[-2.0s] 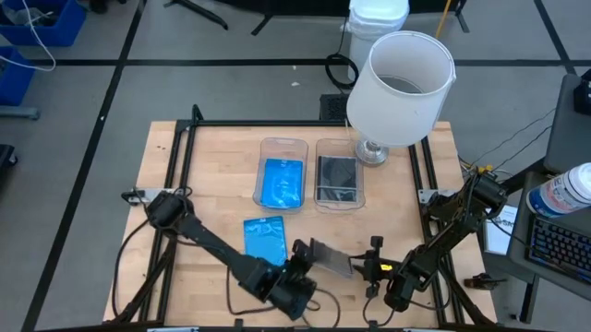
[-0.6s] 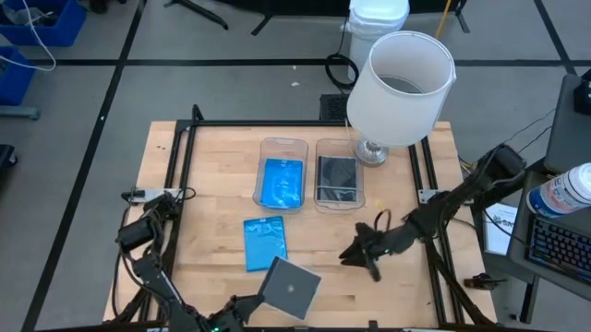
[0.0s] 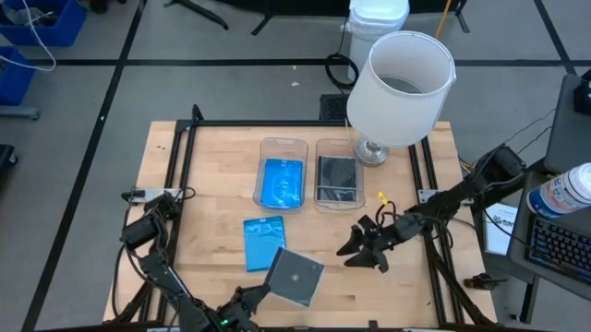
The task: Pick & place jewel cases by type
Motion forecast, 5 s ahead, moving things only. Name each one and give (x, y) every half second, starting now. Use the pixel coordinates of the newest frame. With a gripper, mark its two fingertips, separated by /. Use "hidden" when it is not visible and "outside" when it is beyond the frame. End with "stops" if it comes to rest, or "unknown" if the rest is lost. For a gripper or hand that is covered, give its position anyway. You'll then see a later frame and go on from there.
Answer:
black jewel case: (295, 277) (299, 267) (300, 264) (302, 260) (302, 260) (303, 262) (319, 218) (339, 181) (338, 177) (330, 176) (327, 178)
robot's left gripper: (272, 286)/(271, 286) (277, 278)/(277, 277) (279, 275)/(278, 274) (281, 269)/(281, 269) (281, 270)/(280, 269) (276, 281)/(275, 279) (248, 258)/(251, 266) (249, 254)/(251, 260) (247, 257)/(249, 263) (244, 260)/(246, 266) (244, 261)/(246, 267)
robot's right gripper: (342, 262)/(336, 253) (333, 256)/(330, 251) (326, 257)/(322, 252) (324, 256)/(321, 251) (323, 253)/(322, 253) (324, 255)/(323, 255) (336, 225)/(336, 223) (354, 173)/(355, 171) (351, 169)/(353, 168) (343, 173)/(345, 172) (341, 176)/(347, 169)

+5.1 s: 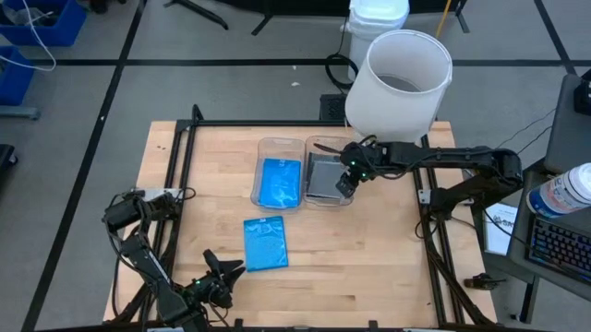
black jewel case: (327, 179) (327, 180) (327, 181) (327, 181) (327, 181) (327, 181) (327, 181) (330, 188) (337, 201) (341, 210) (341, 211)
clear plastic tray with black cases: (329, 172) (329, 172) (329, 172) (329, 172) (329, 172) (329, 172) (329, 172) (332, 181) (339, 195) (343, 204) (343, 206)
robot's left gripper: (244, 261)/(246, 267) (244, 261)/(246, 267) (249, 255)/(250, 261) (261, 266)/(262, 273) (263, 270)/(264, 278) (260, 275)/(261, 282) (260, 275)/(261, 283) (260, 276)/(260, 284) (260, 278)/(261, 286) stops
robot's right gripper: (340, 177)/(347, 169) (338, 188)/(341, 179) (328, 249)/(328, 249) (323, 260)/(323, 260) (327, 221)/(328, 208) (326, 216)/(326, 202) (332, 215)/(332, 204) (333, 216)/(333, 216) (341, 235)/(341, 235) (340, 248)/(340, 243) (332, 260)/(333, 243)

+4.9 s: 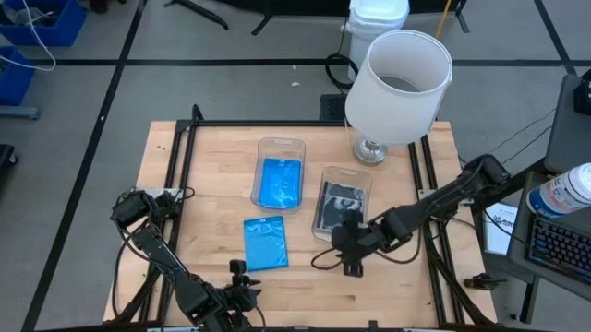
clear plastic tray with blue cases: (279, 175) (279, 175) (279, 175) (279, 175) (279, 175) (280, 175) (274, 177) (268, 180) stops
robot's left gripper: (262, 282)/(262, 290) (268, 271)/(268, 278) (275, 217)/(274, 224) (276, 201)/(273, 219) (277, 198)/(275, 213) (271, 203)/(270, 215) (270, 212)/(270, 213) (263, 216)/(263, 217) (261, 213)/(261, 217) (270, 231)/(267, 242) (262, 256)/(262, 256)
robot's right gripper: (336, 255)/(337, 240) (320, 285)/(319, 275) (324, 282)/(324, 282) (324, 287)/(324, 287) (325, 288)/(325, 288) (325, 289)/(325, 289) (325, 289)/(325, 289) (324, 290)/(324, 290) (324, 290)/(324, 290) (325, 294)/(325, 294) (316, 278)/(316, 278)

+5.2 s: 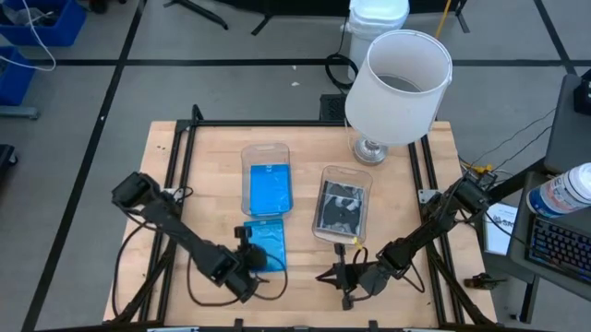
blue jewel case: (264, 246) (264, 246) (266, 267) (265, 277) (263, 279) stops
robot's left gripper: (263, 249)/(263, 249) (263, 259)/(263, 260) (264, 283)/(264, 283) (269, 301)/(269, 301) (249, 301)/(246, 312) (241, 302)/(235, 317) (242, 288)/(238, 303) (241, 285)/(238, 301) (242, 284)/(239, 300) (244, 282)/(242, 298) (246, 282)/(245, 298)
robot's right gripper: (315, 278)/(315, 278) (315, 275)/(315, 275) (314, 275)/(314, 275) (311, 278)/(311, 278) (303, 287)/(302, 281) (286, 279)/(285, 267) (285, 265)/(285, 254) (287, 267)/(287, 257) (284, 257)/(284, 247) (284, 266)/(284, 257) (283, 277)/(281, 267)

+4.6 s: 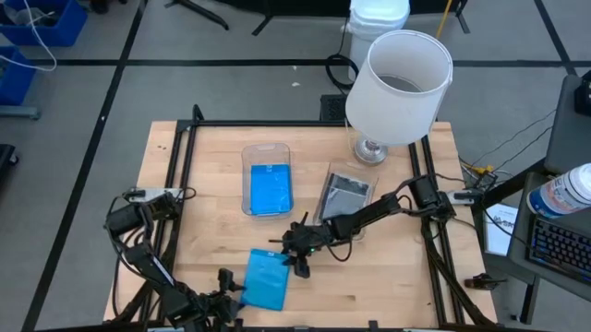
blue jewel case: (265, 279) (264, 283) (263, 287) (257, 292) (240, 300) (261, 285) (292, 236) (298, 192) (300, 177) (304, 181) (310, 183)
robot's left gripper: (245, 282)/(243, 297) (246, 282)/(245, 298) (248, 281)/(247, 296) (244, 299)/(244, 301) (214, 299)/(213, 301) (240, 290)/(240, 291) (274, 243)/(274, 243) (285, 197)/(285, 198) (286, 187)/(285, 187) (292, 194)/(292, 194) (297, 197)/(297, 198)
robot's right gripper: (284, 268)/(284, 258) (282, 277)/(281, 268) (284, 283)/(282, 274) (285, 287)/(282, 277) (275, 280)/(272, 269) (310, 279)/(308, 264) (324, 244)/(330, 231) (348, 216)/(351, 206) (345, 201)/(343, 196) (337, 186)/(335, 184) (325, 186)/(323, 183)

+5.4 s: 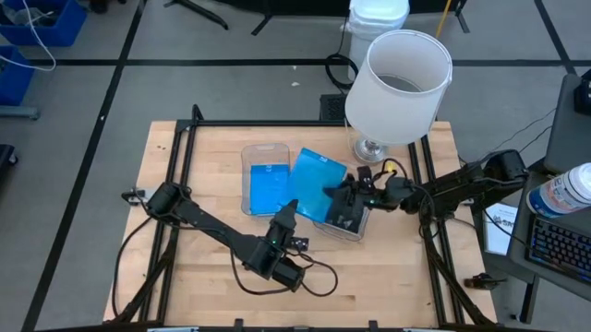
blue jewel case: (314, 185) (316, 182) (315, 196) (302, 194) (283, 185) (266, 179) (267, 180) (268, 182) stops
robot's left gripper: (297, 198)/(297, 198) (293, 223)/(293, 227) (250, 253)/(251, 263) (248, 279)/(248, 279) (246, 270)/(246, 271) stops
robot's right gripper: (322, 187)/(322, 185) (323, 184)/(323, 183) (324, 197)/(324, 195) (315, 203)/(315, 202) (293, 186)/(293, 185) (273, 170)/(274, 169) (272, 178)/(273, 177) (270, 179)/(271, 178) (273, 177)/(274, 177) (271, 177)/(277, 176) (275, 183)/(283, 180)

